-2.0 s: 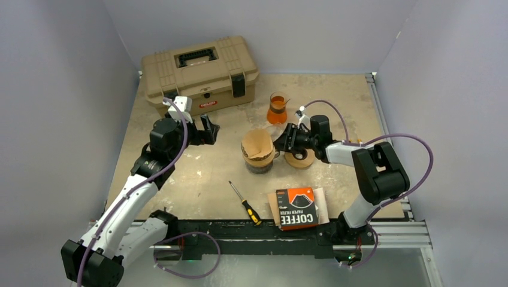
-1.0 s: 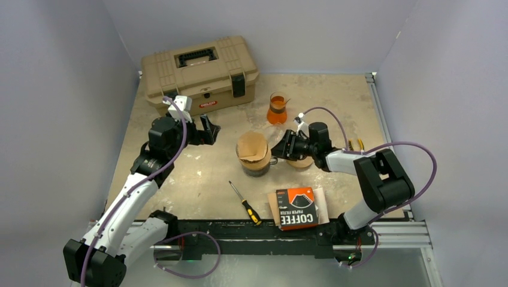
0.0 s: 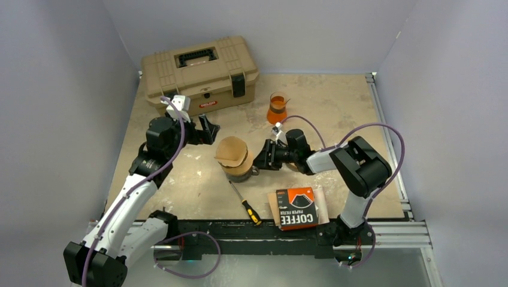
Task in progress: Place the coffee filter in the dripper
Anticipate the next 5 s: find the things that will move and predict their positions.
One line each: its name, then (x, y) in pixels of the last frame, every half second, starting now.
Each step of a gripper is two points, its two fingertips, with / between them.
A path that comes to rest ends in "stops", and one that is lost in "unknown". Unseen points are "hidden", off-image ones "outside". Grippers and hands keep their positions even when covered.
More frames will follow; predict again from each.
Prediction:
glass mug with brown paper filters: (235, 159) (221, 160) stops
orange glass carafe: (277, 109) (277, 109) (277, 109) (277, 109) (277, 109) (277, 109) (277, 109) (280, 103) (287, 88) (285, 96) (275, 123)
robot's right gripper: (250, 165)/(256, 167) (236, 163)/(243, 165) (238, 158)/(247, 158) (255, 140)/(268, 139) (280, 118)/(294, 120) (280, 95)/(293, 98) (283, 99)/(289, 100) (286, 98)/(288, 98) (293, 84)/(295, 84) (293, 83)/(295, 83) (278, 109)/(280, 109)

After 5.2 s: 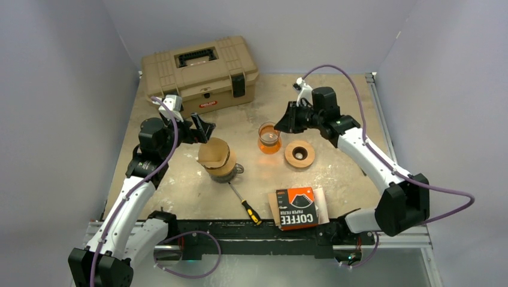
orange glass carafe: (269, 138) (268, 148) (268, 152) stops
robot's right gripper: (276, 126)/(277, 126) (273, 137)/(274, 137) (270, 139)/(280, 138) (272, 132)/(288, 130) (278, 128)/(292, 128) (291, 137)/(305, 139) (301, 134)/(319, 138) (302, 145)/(317, 150) (303, 151)/(316, 155) (306, 151)/(314, 154) (308, 147)/(316, 150)

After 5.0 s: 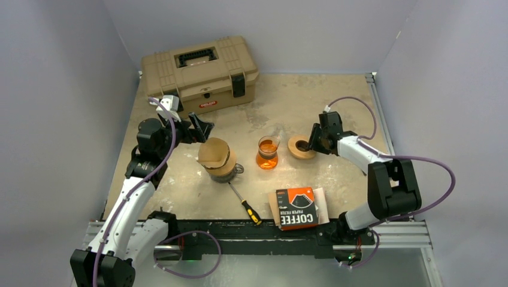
wooden ring collar: (302, 147) (300, 137) (289, 130) (276, 131) (269, 138) stops
robot's right gripper: (309, 146)/(317, 149) (311, 135)/(319, 136) (301, 128)/(309, 130) (282, 128)/(290, 128) (274, 137)/(283, 136) (274, 138)/(282, 137) (274, 139)/(283, 138) (271, 138)/(287, 136) (269, 131)/(290, 130) (282, 116)/(301, 118) (303, 118)/(318, 124)

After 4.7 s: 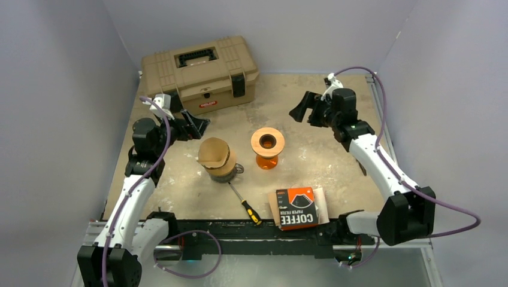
clear ribbed glass dripper: (275, 134) (275, 134) (275, 134) (275, 134) (277, 135) (286, 140) (301, 147) (299, 149) (296, 151) (294, 153) (291, 156)
robot's right gripper: (291, 113)/(309, 116) (301, 122)/(317, 128) (298, 129)/(313, 134) (277, 117)/(293, 119) (268, 127)/(284, 128) (276, 131)/(291, 133) (292, 135)/(308, 138) (292, 136)/(309, 139) (291, 140)/(306, 143) (291, 143)/(302, 144) (289, 146)/(301, 146)

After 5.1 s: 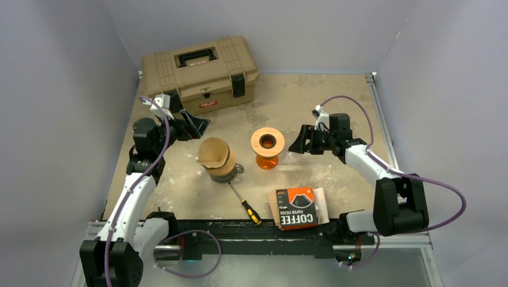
clear ribbed glass dripper: (291, 156) (289, 157) (288, 156) (288, 155) (290, 154) (293, 152) (294, 149) (293, 147) (293, 145) (296, 136) (296, 126)
robot's right gripper: (289, 149)/(301, 149) (293, 148)/(304, 148) (291, 150)/(304, 151) (292, 146)/(299, 145) (295, 144)/(295, 144) (299, 144)/(299, 144) (295, 140)/(303, 140) (288, 140)/(294, 140) (296, 136)/(296, 136) (303, 132)/(303, 132) (308, 118)/(308, 118)

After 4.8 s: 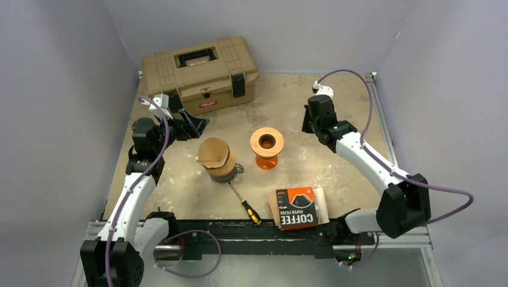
clear ribbed glass dripper: (298, 130) (293, 121) (283, 116) (278, 119) (273, 122) (269, 123) (268, 130) (267, 137) stops
robot's left gripper: (190, 120)/(208, 120) (190, 120)/(207, 119) (204, 100)/(225, 103) (242, 101)/(262, 109) (257, 111)/(268, 115) (263, 111)/(264, 112) (260, 120)/(260, 120) (259, 131)/(260, 131) (257, 136)/(258, 137) (258, 139)/(260, 139) (251, 131)/(263, 133)
robot's right gripper: (307, 123)/(307, 123) (304, 116)/(304, 116) (296, 116)/(296, 116) (291, 117)/(291, 117) (287, 117)/(287, 117) (283, 117)/(285, 117) (280, 112)/(297, 110) (279, 112)/(297, 110) (277, 115)/(294, 113) (277, 118)/(293, 116) (274, 125)/(285, 123)

